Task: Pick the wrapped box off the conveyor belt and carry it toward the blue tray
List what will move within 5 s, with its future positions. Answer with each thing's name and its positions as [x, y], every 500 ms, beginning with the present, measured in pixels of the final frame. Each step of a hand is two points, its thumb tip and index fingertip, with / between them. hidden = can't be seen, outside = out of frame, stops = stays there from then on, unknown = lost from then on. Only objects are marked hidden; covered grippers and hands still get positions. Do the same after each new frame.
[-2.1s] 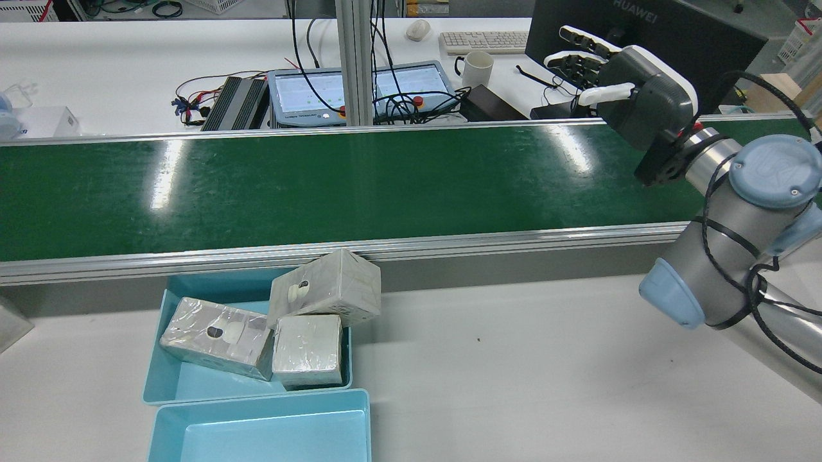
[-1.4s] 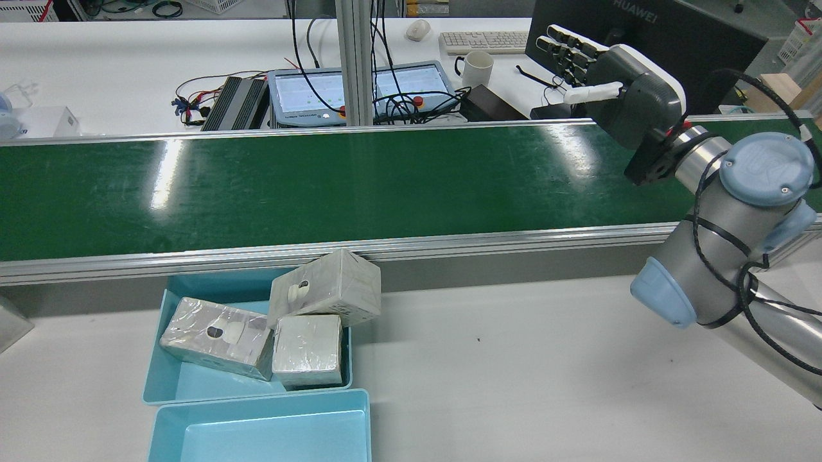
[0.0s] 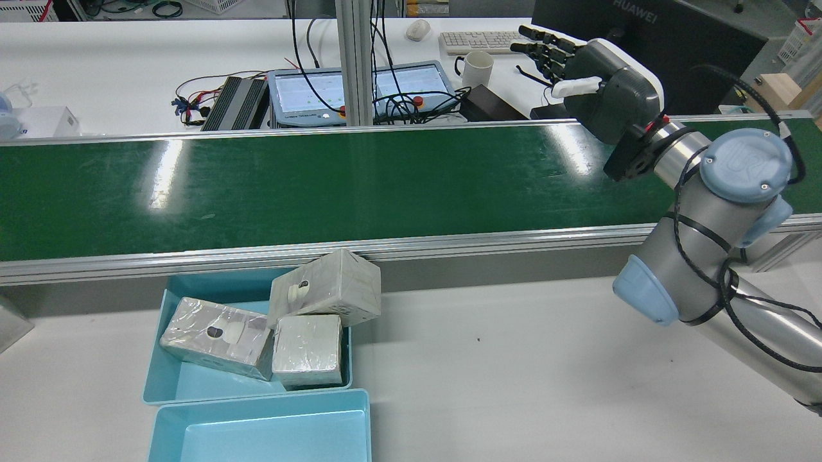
plastic-wrapped white box: hidden hidden hidden hidden [3, 172] [14, 168] [32, 163] [52, 161] [75, 160] [98, 158] [128, 157]
five-fingered robot hand: [554, 91]/[511, 47] [528, 99]/[501, 54] [528, 102]/[495, 52] [501, 106]/[473, 52] [462, 111]/[441, 49] [459, 112]/[439, 49] [459, 112]/[440, 49] [460, 113]/[442, 51] stops

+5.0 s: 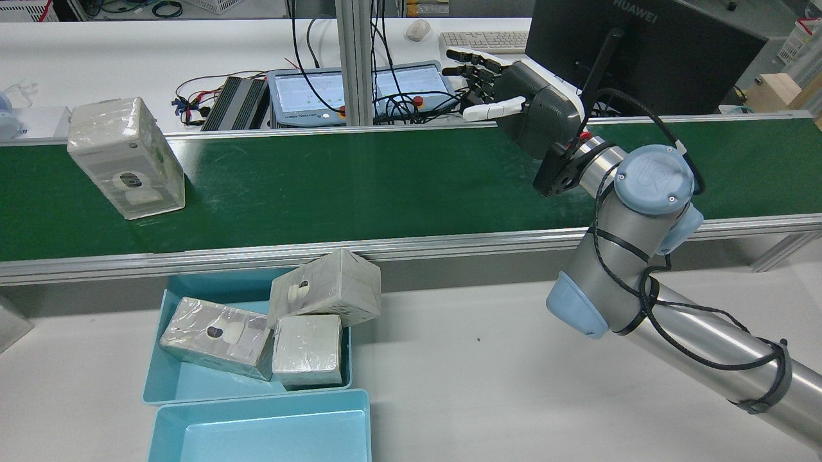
plastic-wrapped white box: [127, 157] [141, 157] [171, 155] [205, 154] [225, 153] [252, 152] [272, 151] [296, 150] [309, 150] [309, 143] [282, 205]
five-fingered robot hand: [464, 114]/[447, 53] [460, 121]/[442, 59] [446, 138]/[427, 73] [424, 146]/[408, 80] [399, 145]/[388, 80] [365, 161]/[359, 94] [342, 170]/[341, 99] [315, 174]/[323, 103] [298, 174]/[311, 107] [297, 159]/[313, 95] [267, 213]/[284, 141]

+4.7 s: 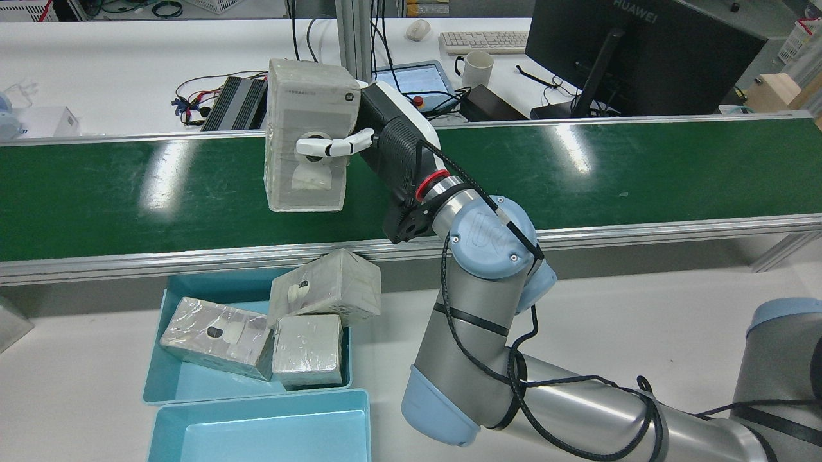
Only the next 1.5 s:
plastic-wrapped white box: [311, 136] [267, 241] [243, 262] [219, 283]
five-fingered robot hand: [297, 146]/[317, 87] [251, 247]/[267, 169] [241, 270]/[250, 189] [232, 292]/[233, 207]

